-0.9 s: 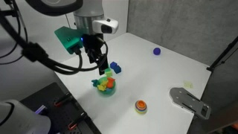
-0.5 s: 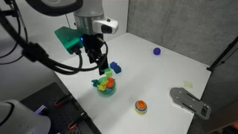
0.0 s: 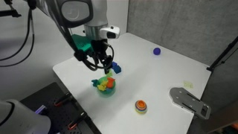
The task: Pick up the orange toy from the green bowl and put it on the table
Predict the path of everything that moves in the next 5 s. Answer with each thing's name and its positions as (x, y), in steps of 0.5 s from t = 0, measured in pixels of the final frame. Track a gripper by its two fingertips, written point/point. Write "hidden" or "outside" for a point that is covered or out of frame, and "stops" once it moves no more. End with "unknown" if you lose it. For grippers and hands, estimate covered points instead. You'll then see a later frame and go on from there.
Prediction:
orange toy: (110, 83) (110, 83) (110, 83) (110, 83) (110, 83) (110, 83) (110, 83) (110, 84) (109, 84) (112, 83) (120, 81)
gripper: (106, 74)/(97, 65) (109, 76)/(100, 69) (111, 79)/(102, 73) (112, 81)/(103, 76) (112, 83)/(103, 78) (111, 84)/(102, 80) (112, 85)/(103, 81) (113, 86)/(105, 83) (112, 85)/(108, 83) (110, 82)/(108, 81) (114, 76)/(112, 75)

